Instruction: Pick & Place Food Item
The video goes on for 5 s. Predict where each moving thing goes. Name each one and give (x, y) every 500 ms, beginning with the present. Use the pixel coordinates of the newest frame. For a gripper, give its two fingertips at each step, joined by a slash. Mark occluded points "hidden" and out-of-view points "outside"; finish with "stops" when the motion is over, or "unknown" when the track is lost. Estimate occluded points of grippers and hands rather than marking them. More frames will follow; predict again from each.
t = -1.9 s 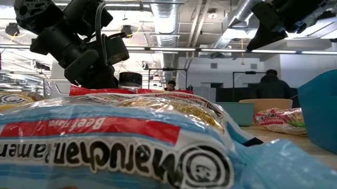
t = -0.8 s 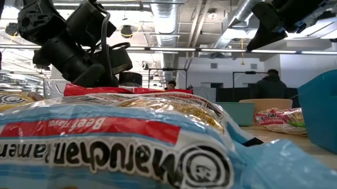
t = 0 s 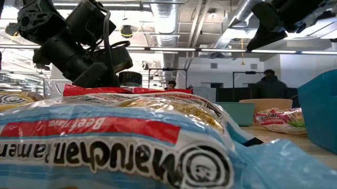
spice jar with black lid: (131, 101) (131, 80) (133, 59) (137, 41) (138, 34) (134, 37) (137, 46) (161, 57) (169, 58) (170, 57) (174, 52)
robot's left gripper: (138, 121)/(137, 121) (138, 117)/(138, 117) (144, 59)/(142, 51) (152, 43)/(152, 36) (148, 53)/(148, 47) (145, 57)/(144, 50) (147, 64)/(145, 56) (173, 80)/(173, 73) (178, 80)/(178, 72) (179, 78)/(179, 70) (184, 72)/(184, 63)
robot's right gripper: (248, 49)/(248, 49) (248, 49)/(248, 49) (244, 50)/(244, 50) (234, 51)/(234, 51) (211, 45)/(211, 45) (199, 64)/(199, 64) (192, 60)/(192, 60) (192, 51)/(192, 51) (190, 39)/(189, 51) (188, 25)/(186, 45) (187, 26)/(186, 46)

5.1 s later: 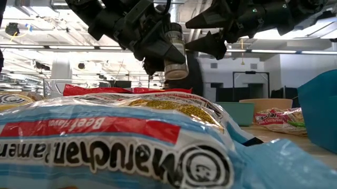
spice jar with black lid: (174, 51) (175, 49) (185, 54) (194, 58) (198, 59) (198, 59) (197, 59) (197, 59) (197, 61) (208, 55) (246, 40)
robot's left gripper: (185, 71)/(185, 62) (187, 70)/(187, 61) (198, 75)/(199, 66) (208, 78)/(210, 70) (208, 78)/(210, 70) (208, 79)/(210, 70) (208, 78)/(210, 70) (208, 78)/(210, 70) (205, 83)/(209, 69) (192, 73)/(194, 55) (192, 63)/(193, 44)
robot's right gripper: (187, 27)/(186, 46) (187, 29)/(186, 48) (189, 34)/(187, 53) (189, 36)/(188, 55) (190, 39)/(189, 56) (190, 42)/(189, 54) (190, 42)/(189, 54) (190, 42)/(189, 54) (190, 43)/(190, 55) (198, 38)/(197, 51) (238, 20)/(232, 36)

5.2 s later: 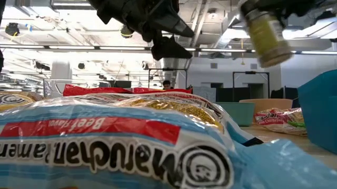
spice jar with black lid: (264, 33) (314, 34) (331, 62) (335, 66) hidden hidden hidden hidden (334, 74) (334, 77) (334, 81)
robot's left gripper: (192, 56)/(193, 35) (191, 36)/(191, 12) stops
robot's right gripper: (260, 8)/(249, 27) outside/(292, 24) (336, 36)/(308, 56) outside/(336, 62) outside outside outside outside outside/(321, 62) outside/(326, 65) outside/(327, 72)

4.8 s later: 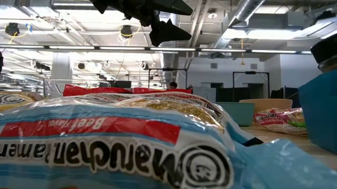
spice jar with black lid: (334, 79) (334, 84) (332, 90) (330, 92) (329, 93) (328, 93) (328, 93) (329, 92) (330, 88) (331, 82) (332, 63)
robot's right gripper: outside/(326, 68) outside/(324, 76) outside/(324, 76) outside/(325, 75) outside/(322, 74) (336, 63)/(315, 79) (331, 69)/(308, 87) (332, 77)/(310, 95) (323, 82)/(307, 97) (323, 82)/(308, 97) (319, 27)/(303, 46)

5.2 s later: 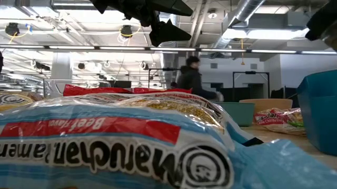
spice jar with black lid: (333, 53) (333, 64) (333, 74) (333, 75) (332, 78) (332, 78) (332, 78) (332, 78) (332, 79) (332, 80) (331, 65)
robot's right gripper: (324, 15)/(309, 35) (324, 29)/(311, 45) (317, 44)/(308, 57) (316, 39)/(307, 53) (310, 47)/(303, 59) (303, 50)/(298, 61) (307, 51)/(301, 62) (315, 45)/(306, 57) (315, 52)/(306, 63) (319, 48)/(308, 59) (325, 40)/(310, 51)

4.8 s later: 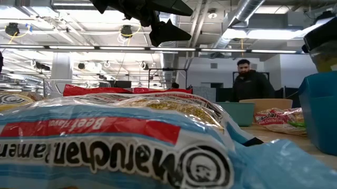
spice jar with black lid: (331, 69) (331, 58) (331, 42) (329, 23) (326, 4) (323, 8) (321, 16) (327, 40) (333, 64) (335, 75) (334, 78)
robot's left gripper: (191, 37)/(192, 15) (191, 37)/(192, 15) (191, 37)/(192, 15) (191, 37)/(192, 14) (192, 36)/(193, 13) (193, 34)/(194, 10) (194, 32)/(195, 8) stops
robot's right gripper: (320, 36)/(307, 48) (329, 26)/(311, 39) (327, 4)/(307, 22) outside outside outside outside outside/(305, 21) outside/(319, 39) outside/(327, 43) outside/(321, 47)

